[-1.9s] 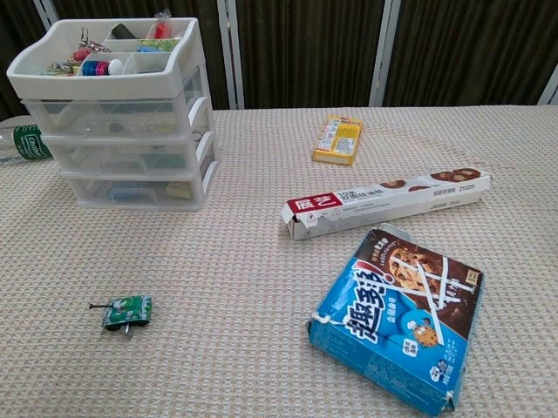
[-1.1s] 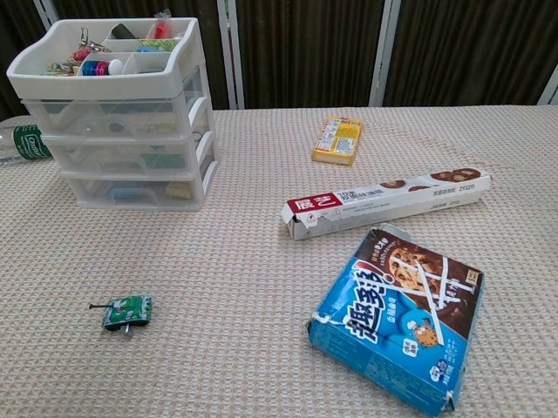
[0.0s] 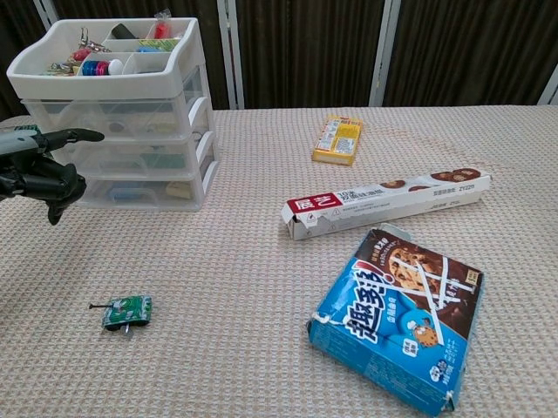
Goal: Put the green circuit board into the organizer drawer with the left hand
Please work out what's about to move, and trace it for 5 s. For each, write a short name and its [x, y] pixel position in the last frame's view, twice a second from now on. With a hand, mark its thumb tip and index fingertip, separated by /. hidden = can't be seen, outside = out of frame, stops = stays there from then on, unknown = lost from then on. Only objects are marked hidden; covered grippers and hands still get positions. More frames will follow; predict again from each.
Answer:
clear plastic drawer: [118, 104] [118, 104] [117, 107] [105, 121] [102, 123] [102, 123] [102, 123] [97, 130] [92, 138] [89, 139] [88, 136]
left robot hand: [53, 223]/[103, 137] [79, 213]/[121, 132] [95, 213]/[134, 137] [72, 224]/[119, 167] [32, 226]/[91, 170] [0, 165]/[60, 102] [0, 160]/[44, 94] [0, 192]/[48, 158] [0, 202]/[37, 166] [1, 202]/[34, 137] [2, 215]/[38, 114]

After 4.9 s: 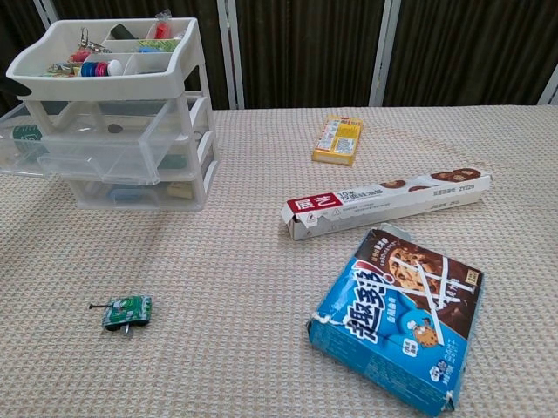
green circuit board (toy tank): [126, 313] [126, 313] [126, 313] [126, 312] [132, 312] [130, 296] [116, 160] [88, 89] [72, 94] [82, 128] [92, 151]
left robot hand: [0, 194]/[30, 92] [12, 299]/[69, 201] [79, 341]/[127, 266] [125, 338]/[152, 284] [137, 339]/[158, 297] [135, 322]/[157, 279] [122, 190]/[148, 141] [96, 116]/[119, 73] [82, 116]/[96, 79] [65, 129]/[87, 74] [29, 123]/[63, 65]

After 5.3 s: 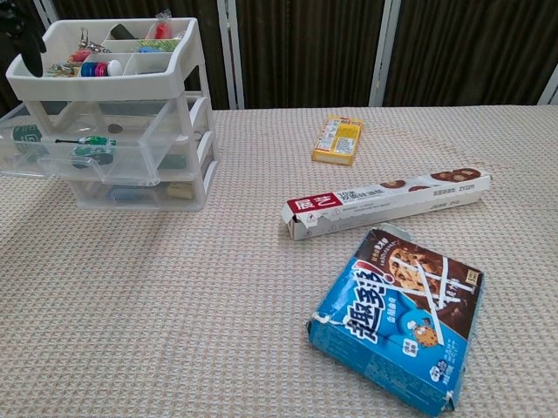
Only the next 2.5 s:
green circuit board (toy tank): [92, 151] [92, 151] [96, 147] [109, 132] [123, 116] [122, 116]
clear plastic drawer: [88, 137] [88, 137] [91, 133] [102, 121] [118, 104] [117, 104]
left robot hand: [0, 109]/[38, 75] [0, 169]/[43, 128] [2, 189]/[53, 170] [9, 148]/[71, 133] [4, 126]/[59, 107] [0, 126]/[39, 101]

